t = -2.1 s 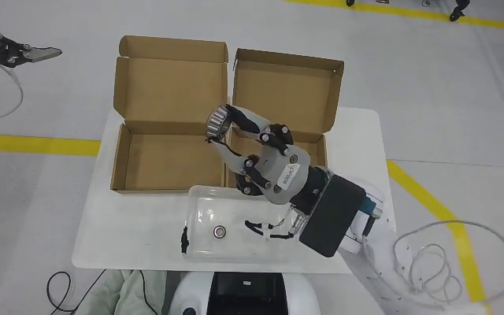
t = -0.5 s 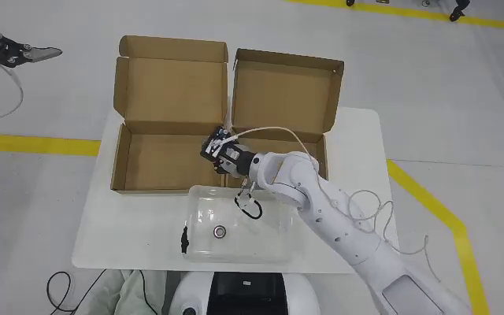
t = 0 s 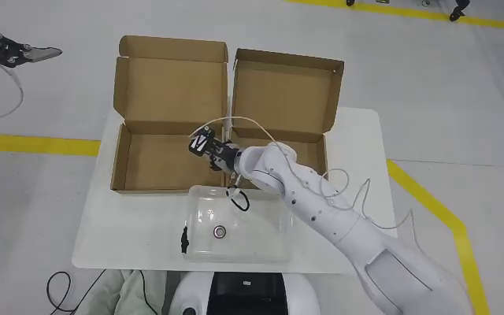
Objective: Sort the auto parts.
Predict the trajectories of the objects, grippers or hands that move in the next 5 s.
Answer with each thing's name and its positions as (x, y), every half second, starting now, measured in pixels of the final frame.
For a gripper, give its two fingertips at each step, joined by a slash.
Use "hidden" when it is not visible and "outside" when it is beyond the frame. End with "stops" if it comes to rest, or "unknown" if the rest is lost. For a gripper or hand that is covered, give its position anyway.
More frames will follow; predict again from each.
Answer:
robot's right gripper: (205, 155)/(207, 152) (200, 163)/(202, 160) (196, 168)/(198, 165) (192, 170)/(200, 156) (175, 161)/(183, 143) (166, 165)/(175, 142) (194, 199)/(202, 174) (202, 221)/(205, 191) (202, 215)/(204, 196) (202, 215)/(204, 196) (208, 230)/(211, 209)

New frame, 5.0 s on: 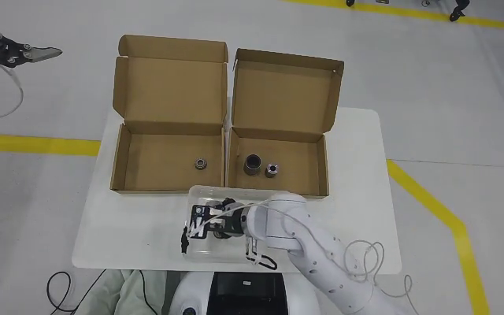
tapered roller bearing: hidden hidden (220, 232) (220, 232) (220, 232) hidden hidden (193, 161) (193, 161) (189, 163) hidden
robot's right gripper: (208, 230)/(211, 209) (215, 245)/(218, 222) (217, 244)/(220, 221) (215, 246)/(218, 223) (214, 229)/(214, 225) (197, 214)/(198, 210) (182, 177)/(184, 171) (184, 169)/(187, 163) (185, 169)/(187, 163) (183, 173)/(185, 167) (178, 164)/(179, 159)

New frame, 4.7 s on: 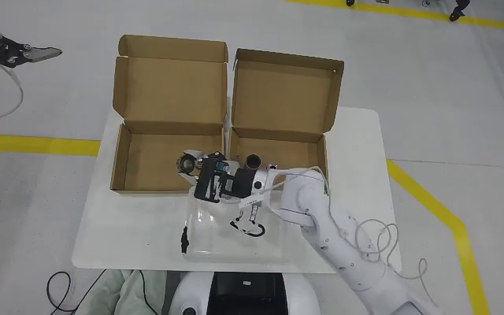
tapered roller bearing: (186, 164) hidden hidden hidden (198, 155) hidden hidden hidden hidden hidden (202, 157)
robot's right gripper: (179, 172)/(181, 167) (181, 158)/(182, 154) (189, 153)/(191, 150) (194, 156)/(196, 153) (193, 159)/(198, 152) (191, 161)/(201, 145) (168, 153)/(180, 131) (166, 150)/(180, 123) (194, 162)/(213, 130) (224, 178)/(252, 140) (237, 186)/(277, 149)

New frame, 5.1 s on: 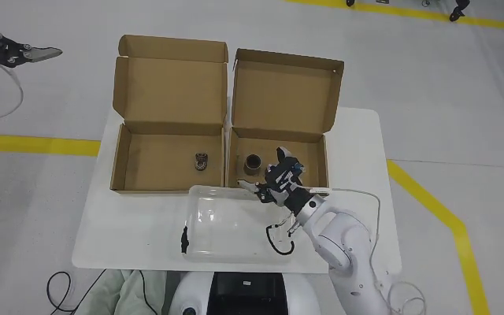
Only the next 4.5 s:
robot's right gripper: (237, 186)/(277, 149) (237, 186)/(277, 149) (249, 179)/(290, 147) (292, 192)/(329, 153) (317, 194)/(360, 171) (327, 223)/(372, 205) (328, 238)/(374, 221) (343, 242)/(392, 228) (340, 245)/(389, 229) (340, 245)/(389, 229)

